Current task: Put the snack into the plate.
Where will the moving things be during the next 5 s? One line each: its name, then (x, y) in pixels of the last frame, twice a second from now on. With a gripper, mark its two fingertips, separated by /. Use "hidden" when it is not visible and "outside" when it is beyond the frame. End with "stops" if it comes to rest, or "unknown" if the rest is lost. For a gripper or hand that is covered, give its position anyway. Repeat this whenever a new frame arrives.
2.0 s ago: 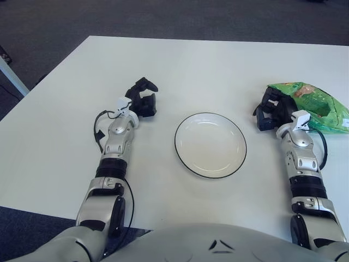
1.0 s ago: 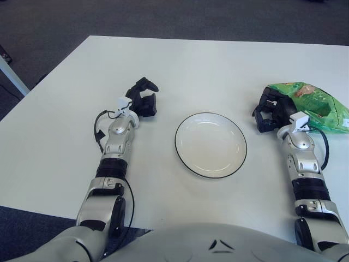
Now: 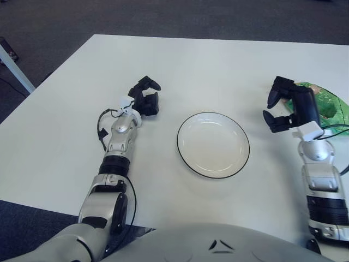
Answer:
right gripper: (263, 111)/(269, 108) (286, 105)/(293, 96) (306, 101)/(313, 86) (316, 100)/(324, 75) (327, 98)/(337, 67) (336, 96)/(348, 66) (333, 97)/(345, 69) (330, 97)/(342, 72) (329, 93)/(341, 66) (325, 85)/(339, 53) (318, 81)/(332, 49)

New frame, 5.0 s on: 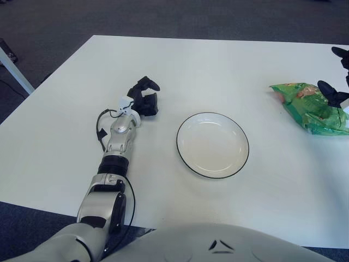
green bag of chips: (315, 109) (315, 109) (315, 109) (312, 108) (312, 107) (316, 107) (321, 108) (322, 110) stops
right gripper: (318, 81)/(332, 49) (309, 89)/(315, 61) (302, 97)/(304, 72) (294, 101)/(295, 80) (292, 102)/(292, 84) (295, 103)/(299, 85) (298, 103)/(305, 87) (301, 102)/(309, 85) (309, 95)/(319, 76) (316, 90)/(328, 71) (319, 92)/(332, 73)

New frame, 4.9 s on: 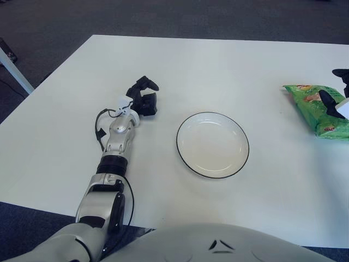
green bag of chips: (323, 111) (322, 111) (321, 110) (320, 109) (322, 108) (329, 109) (319, 107) (301, 96) (286, 83) (268, 71) (249, 83)
right gripper: (320, 91)/(333, 71) (317, 97)/(327, 81) (315, 104)/(322, 90) (311, 104)/(319, 90) (309, 106)/(321, 91) (316, 107)/(329, 91) (307, 104)/(321, 87) (292, 93)/(304, 75) (279, 82)/(289, 61) (264, 71)/(270, 50) (246, 83)/(247, 63)

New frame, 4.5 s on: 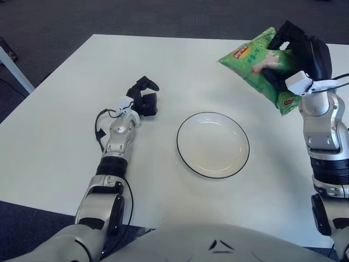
green bag of chips: (266, 70) (248, 84) (230, 99) (224, 112) (223, 125) (223, 134) (221, 138) (214, 145) stops
right gripper: (262, 70)/(269, 50) (245, 83)/(246, 63) (227, 97)/(223, 77) (221, 108)/(213, 90) (221, 118)/(209, 102) (222, 125)/(207, 111) (226, 129)/(206, 115) (238, 138)/(198, 121) (248, 134)/(194, 105) (258, 124)/(207, 86) (280, 112)/(231, 75)

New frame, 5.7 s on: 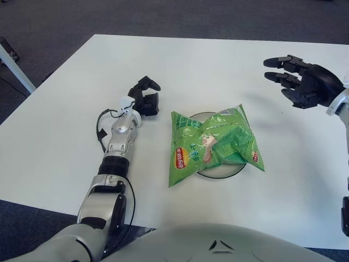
right gripper: (282, 90)/(264, 63) (288, 107)/(276, 82) (279, 110)/(275, 92) (269, 113)/(273, 101) (263, 112)/(271, 106) (263, 106)/(269, 102) (264, 99)/(267, 98) (259, 103)/(263, 102) (255, 107)/(259, 105) stops

